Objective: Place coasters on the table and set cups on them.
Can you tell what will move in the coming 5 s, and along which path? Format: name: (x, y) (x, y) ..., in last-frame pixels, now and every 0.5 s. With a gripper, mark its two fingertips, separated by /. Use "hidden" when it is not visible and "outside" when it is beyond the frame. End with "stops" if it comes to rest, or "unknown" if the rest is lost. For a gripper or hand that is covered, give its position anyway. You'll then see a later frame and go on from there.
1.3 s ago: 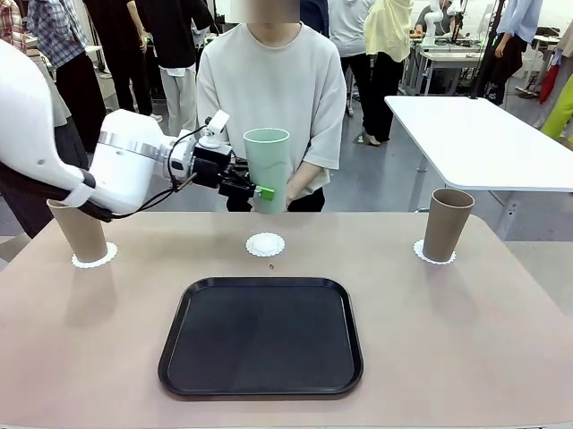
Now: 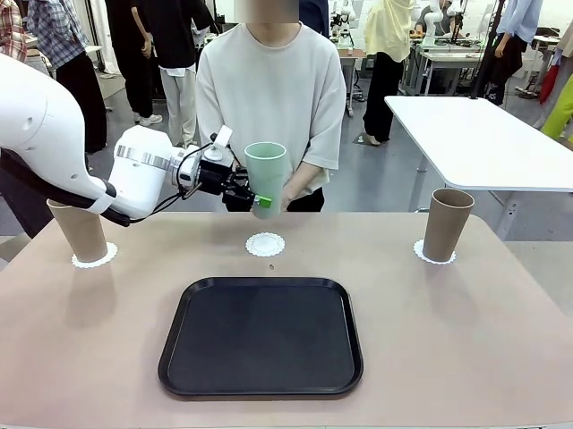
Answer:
light green cup: (266, 179) (266, 194) (268, 200) (268, 204) (268, 209) (267, 212) (266, 212) (263, 211) (258, 211) stops
robot's left gripper: (274, 203)/(278, 187) (272, 221)/(276, 205) (275, 223)/(279, 207) (273, 232)/(278, 216) (273, 233)/(278, 217) (273, 236)/(278, 219) (271, 236)/(276, 218) (262, 230)/(268, 211) (248, 229)/(255, 209) (244, 232)/(252, 212) (203, 225)/(214, 200)

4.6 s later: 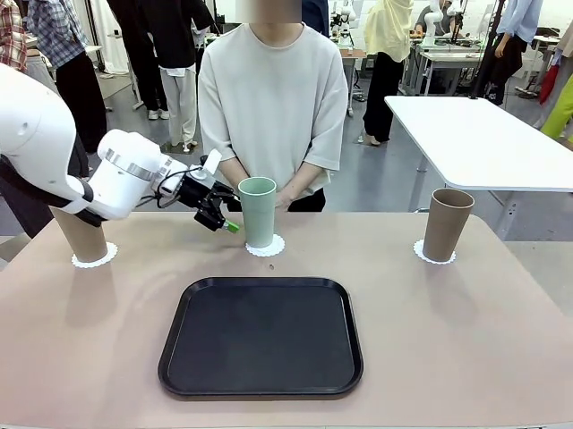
robot's left gripper: (240, 231)/(247, 209) (189, 228)/(203, 202) (153, 214)/(163, 184) (154, 215)/(164, 186) (156, 213)/(161, 186) (143, 216)/(116, 207) (153, 215)/(129, 214) (63, 176)/(86, 208) outside outside/(9, 199) outside/(4, 205)

